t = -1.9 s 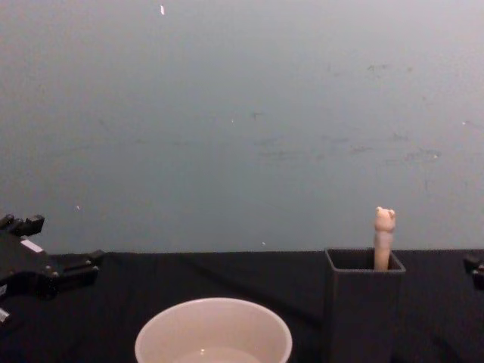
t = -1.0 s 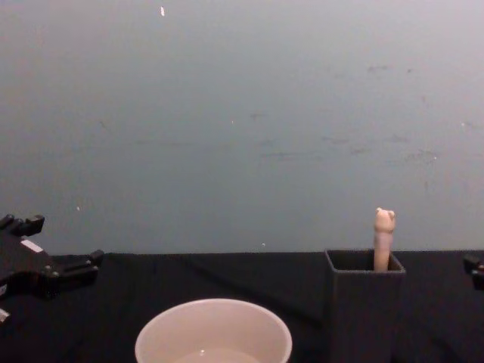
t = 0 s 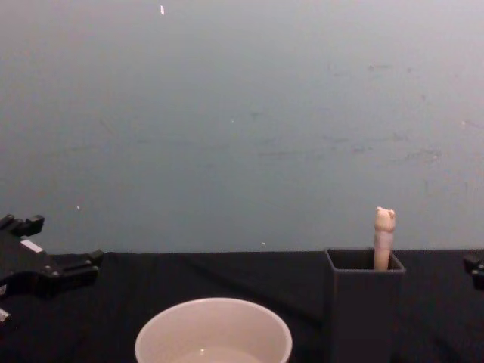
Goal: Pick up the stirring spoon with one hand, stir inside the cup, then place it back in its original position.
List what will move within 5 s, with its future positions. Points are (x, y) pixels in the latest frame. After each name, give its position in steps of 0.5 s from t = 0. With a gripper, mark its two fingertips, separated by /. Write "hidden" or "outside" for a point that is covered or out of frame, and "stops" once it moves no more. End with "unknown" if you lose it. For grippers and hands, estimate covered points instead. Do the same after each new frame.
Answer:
metal spoon with beige bear handle: (379, 289) (379, 289) (379, 289) (379, 289) (379, 289) (379, 289) (379, 289) (382, 288) (381, 283) (377, 241) (379, 175)
robot's right gripper: (473, 263)/outside (473, 263)/outside (466, 259)/outside (419, 244)/(471, 223) (372, 236)/(423, 220) (354, 234)/(404, 219) (358, 232)/(400, 219) (371, 228)/(390, 222) (374, 224)/(385, 221) (367, 186)/(378, 183) (380, 104)/(391, 102)

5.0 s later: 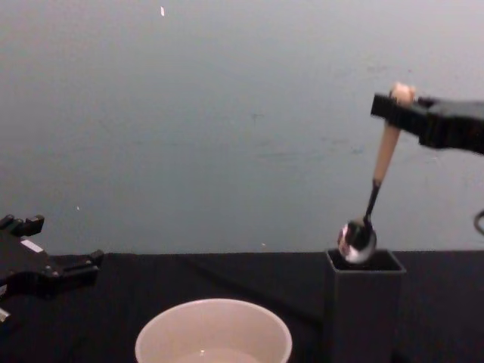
metal spoon with beige bear handle: (379, 175) (334, 157) (269, 202) (233, 250) (224, 278) (226, 286) (245, 293) (221, 313) (225, 304) (239, 287) (237, 310)
robot's right gripper: (380, 104)/(391, 102) (332, 88)/(343, 86) (263, 126)/(274, 122) (222, 186)/(232, 178) (212, 217)/(222, 209) (212, 224)/(222, 216) (236, 226)/(246, 217) (208, 250)/(219, 238) (203, 227)/(214, 218) (225, 225)/(236, 216) (240, 237)/(251, 227)

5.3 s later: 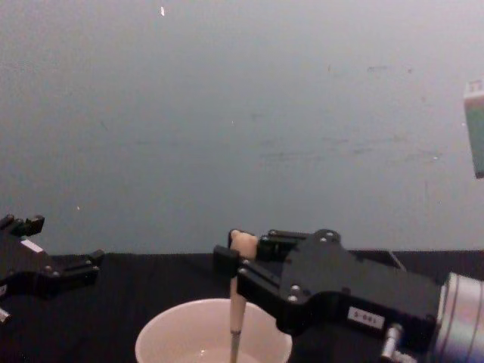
metal spoon with beige bear handle: (236, 324) (215, 301) (235, 286) (235, 288) (227, 293) (219, 298) (234, 300) (253, 301) (236, 294) (219, 287) (242, 242)
robot's right gripper: (222, 255)/(233, 243) (196, 237)/(207, 227) (221, 221)/(232, 213) (249, 234)/(260, 225) (222, 264)/(233, 253) (198, 244)/(209, 235) (224, 226)/(235, 218) (242, 237)/(253, 229) (209, 259)/(221, 249) (206, 223)/(218, 214) (224, 218)/(235, 210)

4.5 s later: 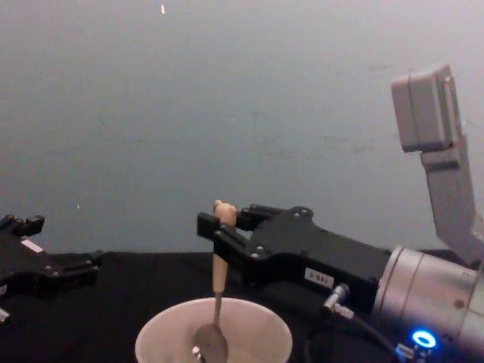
metal spoon with beige bear handle: (219, 287) (242, 242) (266, 198) (311, 150) (376, 147) (389, 182) (378, 230) (364, 280) (362, 287) (364, 290) (368, 290)
robot's right gripper: (206, 223)/(218, 214) (224, 218)/(235, 210) (245, 160)/(256, 153) (314, 73)/(324, 69) (389, 71)/(398, 66) (395, 112)/(404, 106) (374, 164)/(383, 159) (359, 212)/(368, 206) (355, 228)/(364, 222) (351, 228)/(366, 219) (341, 233)/(374, 212)

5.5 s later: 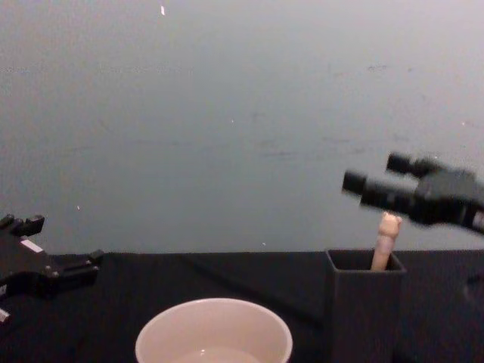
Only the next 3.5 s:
robot's right gripper: (349, 182)/(393, 163) (419, 178)/(474, 167) (405, 259)/(459, 244) (405, 256)/(459, 242) stops

